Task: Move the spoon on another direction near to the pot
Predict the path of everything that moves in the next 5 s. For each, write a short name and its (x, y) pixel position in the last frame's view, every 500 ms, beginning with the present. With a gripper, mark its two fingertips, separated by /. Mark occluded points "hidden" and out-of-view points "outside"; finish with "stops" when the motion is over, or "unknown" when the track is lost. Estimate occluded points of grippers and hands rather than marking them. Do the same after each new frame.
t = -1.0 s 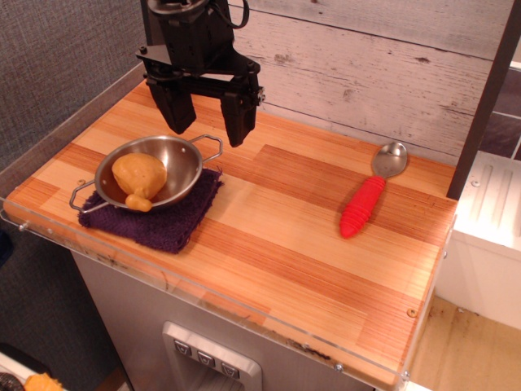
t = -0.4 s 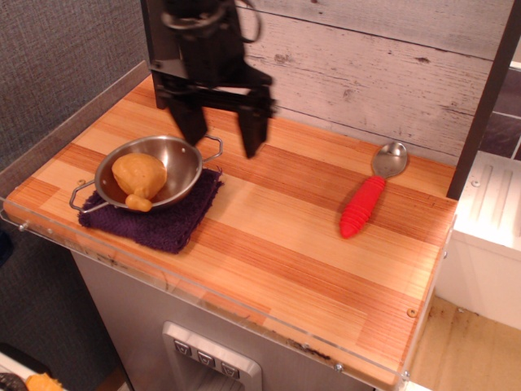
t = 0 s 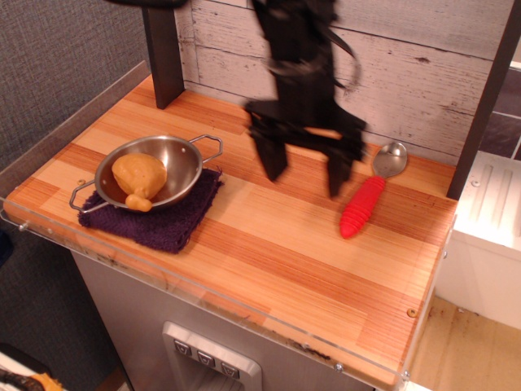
red-handled metal spoon: (374, 189) (374, 189) (379, 192) (386, 193) (367, 163) (288, 100) (127, 81) (45, 95) (68, 112) (85, 132) (85, 154)
black robot gripper: (274, 179)/(335, 195) (314, 206)/(375, 225) (334, 219)/(391, 239) (346, 223)/(390, 239) (328, 196)/(359, 207) (245, 136)/(276, 146) (80, 116)/(110, 124) (4, 127)/(26, 136) (24, 142)/(49, 150) (40, 157)/(65, 165) (38, 160)/(78, 169)

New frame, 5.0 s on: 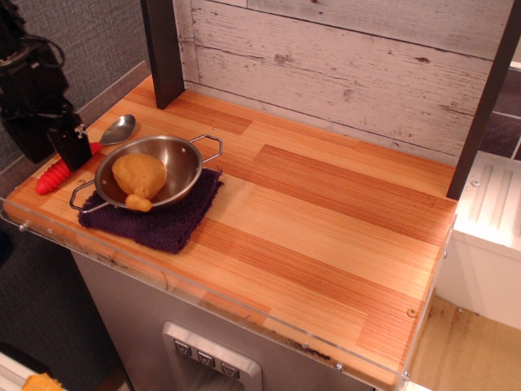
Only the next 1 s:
black robot gripper: (38, 160)/(78, 169) (73, 85)/(130, 101) (173, 84)/(232, 99)

